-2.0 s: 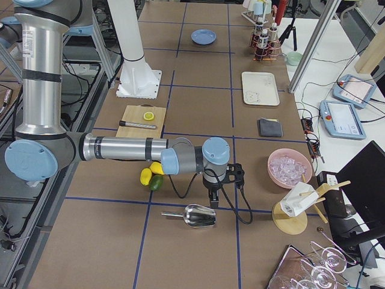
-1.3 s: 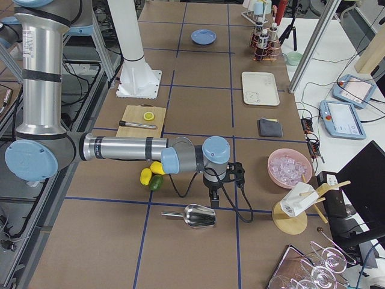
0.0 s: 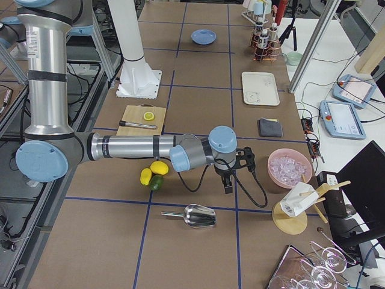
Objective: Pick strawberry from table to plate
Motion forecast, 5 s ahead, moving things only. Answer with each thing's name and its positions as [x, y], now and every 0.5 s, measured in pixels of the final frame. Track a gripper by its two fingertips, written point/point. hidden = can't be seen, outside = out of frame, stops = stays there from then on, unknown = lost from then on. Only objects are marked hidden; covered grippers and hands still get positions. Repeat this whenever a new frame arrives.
blue plate: [203, 37] [203, 37] [203, 37] [203, 37] [203, 37] [203, 37] [205, 37] [206, 40] [206, 58] [206, 75] [202, 83]
robot's left gripper: outside/[221, 0] [222, 10]/[217, 14] [215, 18]/[212, 21] [213, 23]/[211, 26] [209, 30]/[207, 32] [208, 32]/[206, 34] [208, 33]/[208, 33] [211, 34]/[211, 34] [217, 48]/[217, 48] [209, 68]/[209, 68] [205, 76]/[205, 76]

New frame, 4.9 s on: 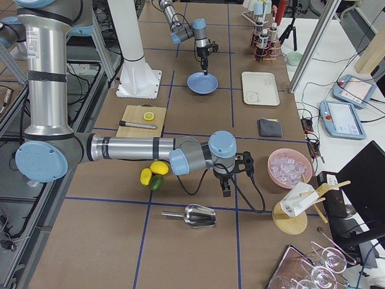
robot's left gripper: [206, 75]/[206, 75] [205, 76]/[205, 77] [210, 68]/[208, 71] [230, 34]/[226, 40] [232, 3]/[229, 8] outside outside stops
robot's right gripper: [222, 172]/[226, 192] [222, 172]/[226, 192] [223, 170]/[227, 190] [225, 161]/[230, 180] [225, 153]/[231, 171] [224, 147]/[231, 165] [216, 140]/[222, 155] [200, 145]/[204, 160] [190, 151]/[194, 165] [190, 158]/[193, 171] [191, 159]/[193, 171]

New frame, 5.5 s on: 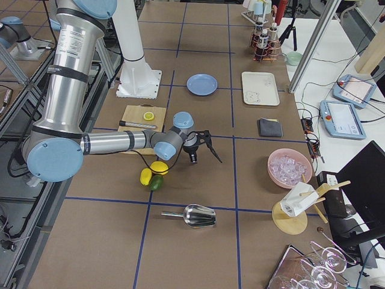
red strawberry: [193, 161] [197, 135] [200, 108] [203, 84] stops
robot's right gripper: [195, 157]/[196, 162] [210, 119]/[211, 123] [209, 87]/[208, 90] [204, 83]/[204, 86] [202, 84]/[201, 87] [202, 84]/[201, 87] [205, 79]/[203, 87] [214, 75]/[214, 83] [220, 70]/[220, 78] [225, 70]/[226, 78] [234, 74]/[237, 82]

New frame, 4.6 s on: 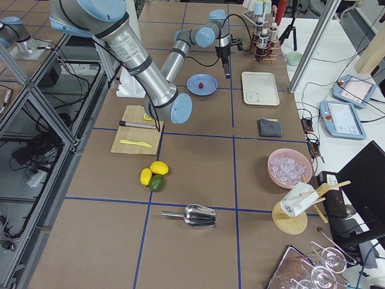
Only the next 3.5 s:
robot's right gripper: [227, 71]/[228, 79] [236, 76]/[239, 84] [247, 96]/[253, 106] [241, 142]/[247, 157] [210, 181]/[212, 201] [201, 187]/[201, 209] stops

